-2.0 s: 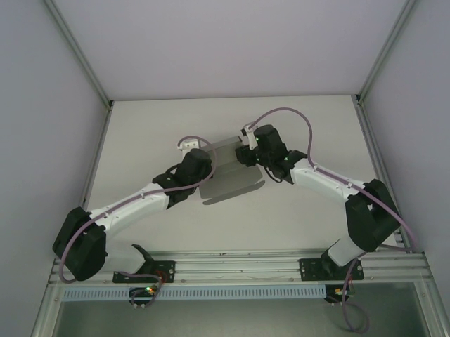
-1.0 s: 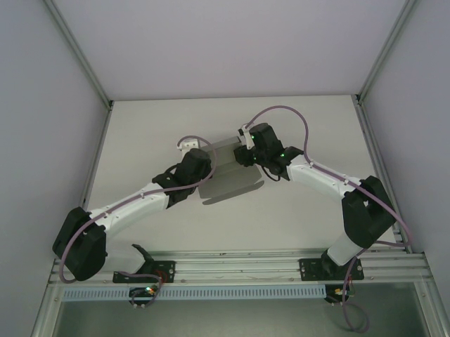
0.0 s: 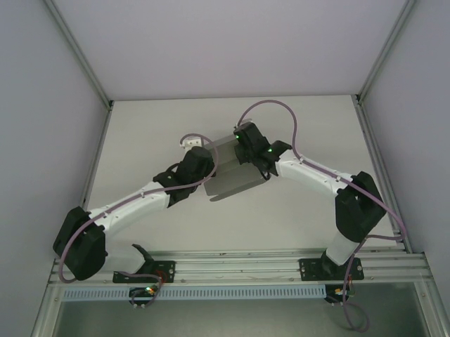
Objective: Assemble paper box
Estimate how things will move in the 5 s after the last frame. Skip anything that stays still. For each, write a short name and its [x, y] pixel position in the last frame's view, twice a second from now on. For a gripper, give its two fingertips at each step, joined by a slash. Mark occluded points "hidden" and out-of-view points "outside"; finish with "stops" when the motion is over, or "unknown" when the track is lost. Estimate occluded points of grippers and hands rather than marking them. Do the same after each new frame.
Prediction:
grey paper box: [233, 164] [238, 163] [230, 166] [226, 171] [226, 189] [226, 189] [227, 188] [228, 185] [228, 185] [227, 183] [227, 181]
robot's left gripper: [205, 156]/[206, 155] [209, 156]/[211, 156] [203, 157]/[204, 156] [202, 158]/[204, 157] [216, 169]/[217, 170] [224, 180]/[225, 180] [223, 177]/[224, 178] [230, 148]/[242, 170] [178, 133]/[205, 141] [150, 181]/[176, 178] [152, 182]/[178, 178]
robot's right gripper: [247, 144]/[248, 144] [252, 143]/[253, 142] [235, 145]/[245, 142] [238, 147]/[259, 137] [261, 163]/[285, 157] [272, 171]/[297, 166] [277, 169]/[302, 165] [278, 171]/[302, 165] [256, 174]/[273, 162] [223, 169]/[225, 154] [226, 174]/[227, 173]

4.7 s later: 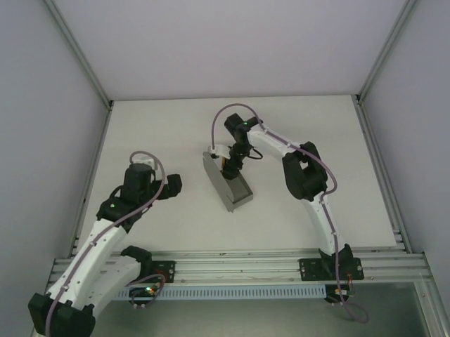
grey paper box: [227, 183] [228, 180] [232, 176] [232, 173] [231, 160] [233, 152] [237, 146] [241, 141] [244, 143] [250, 147] [241, 165]
robot's left gripper: [150, 181]/[176, 177] [153, 181]/[178, 177] [155, 181]/[180, 176] [158, 181]/[182, 176] [180, 177]/[199, 173] [205, 160]/[219, 165] [214, 150]/[227, 156] [214, 146]/[229, 152] [211, 149]/[227, 155] [166, 168]/[190, 167] [163, 174]/[188, 172]
robot's right gripper: [222, 176]/[222, 167] [235, 172]/[235, 171] [251, 179]/[253, 178] [252, 180]/[253, 180] [236, 159]/[237, 159] [222, 160]/[222, 160] [223, 153]/[223, 153] [226, 148]/[227, 148] [227, 152]/[227, 152] [261, 158]/[262, 158] [254, 177]/[255, 177]

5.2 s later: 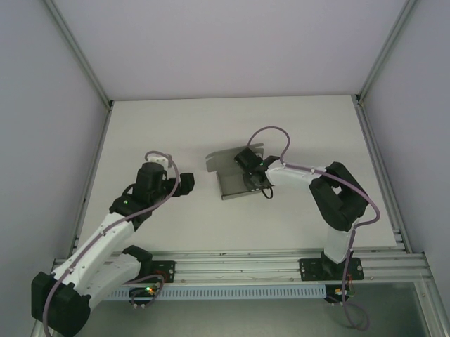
grey paper box: [238, 172] [239, 172] [238, 169] [238, 171] [238, 175] [238, 176] [236, 169] [236, 168] [230, 165] [224, 162] [219, 158]
robot's left gripper: [165, 175]/[189, 174] [171, 174]/[195, 174] [182, 167]/[205, 170] [180, 167]/[203, 170] [182, 168]/[205, 172] [182, 168]/[205, 172] [182, 169]/[204, 172] [174, 167]/[197, 169] [187, 154]/[205, 155] [202, 143]/[217, 147] [202, 151]/[219, 151]
robot's right gripper: [253, 181]/[258, 180] [250, 171]/[265, 168] [252, 173]/[263, 170] [249, 171]/[259, 168] [258, 164]/[276, 165] [255, 174]/[266, 176] [252, 175]/[254, 176] [251, 173]/[251, 173] [234, 152]/[234, 152] [224, 154]/[225, 153] [221, 157]/[222, 156]

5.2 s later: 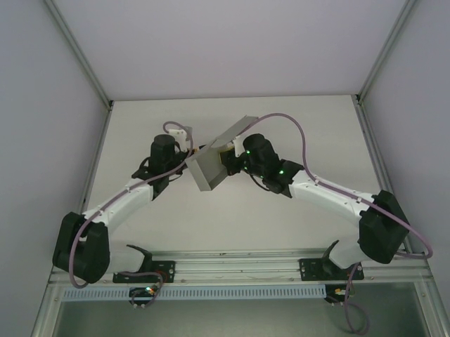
grey paper box: [218, 154] [219, 152] [226, 145] [232, 162] [236, 169] [237, 169] [237, 169] [237, 169] [238, 168] [237, 160] [229, 159]
robot's left gripper: [200, 149]/[218, 147] [200, 156]/[218, 153] [199, 155]/[218, 154] [143, 177]/[169, 170] [156, 174]/[181, 169] [177, 157]/[201, 158] [194, 144]/[214, 153] [211, 145]/[218, 152] [215, 151]/[215, 151] [220, 143]/[220, 143] [218, 142]/[219, 142]
robot's right gripper: [220, 152]/[221, 152] [222, 151]/[223, 151] [225, 152]/[226, 152] [254, 175]/[255, 175] [251, 180]/[256, 180] [247, 172]/[264, 170] [251, 149]/[266, 137] [253, 152]/[258, 145] [258, 152]/[259, 152] [257, 143]/[257, 143] [250, 147]/[250, 147]

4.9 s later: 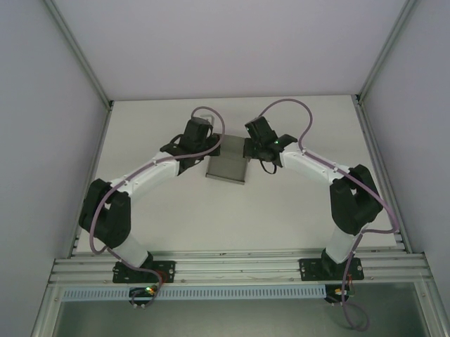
grey paper box: [229, 159] [232, 163] [235, 171] [233, 179] [226, 182] [225, 178] [225, 173] [226, 171] [226, 169] [226, 168] [231, 169]
robot's left gripper: [218, 139]/[218, 139] [218, 147]/[218, 147] [218, 166]/[221, 166] [201, 171]/[224, 175] [186, 175]/[210, 171] [195, 181]/[211, 176] [206, 177]/[213, 175] [206, 174]/[210, 172] [203, 174]/[205, 173] [199, 173]/[207, 170] [221, 159]/[235, 183]
robot's right gripper: [250, 146]/[250, 146] [250, 148]/[250, 148] [252, 162]/[252, 162] [246, 169]/[246, 168] [243, 181]/[245, 180] [243, 192]/[251, 189] [242, 196]/[262, 186] [239, 157]/[256, 159] [230, 161]/[242, 166] [227, 159]/[231, 162] [248, 155]/[252, 163]

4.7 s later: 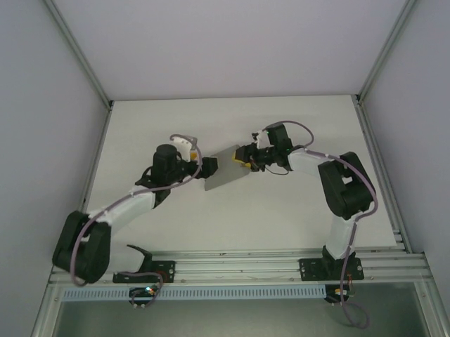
grey paper box: [226, 168] [234, 171] [240, 173] [240, 173] [238, 176] [230, 184] [229, 188] stops
robot's left gripper: [198, 153]/[218, 158] [224, 165]/[232, 192] [226, 163]/[231, 187] [228, 169]/[231, 180] [223, 173]/[225, 184] [218, 181]/[220, 190] stops
robot's right gripper: [233, 157]/[237, 162] [248, 162]/[252, 170] [247, 164]/[250, 173] [247, 162]/[252, 175] [264, 144]/[274, 164] [256, 159]/[268, 149] [245, 173]/[253, 164] [247, 173]/[252, 167] [247, 171]/[247, 171] stops

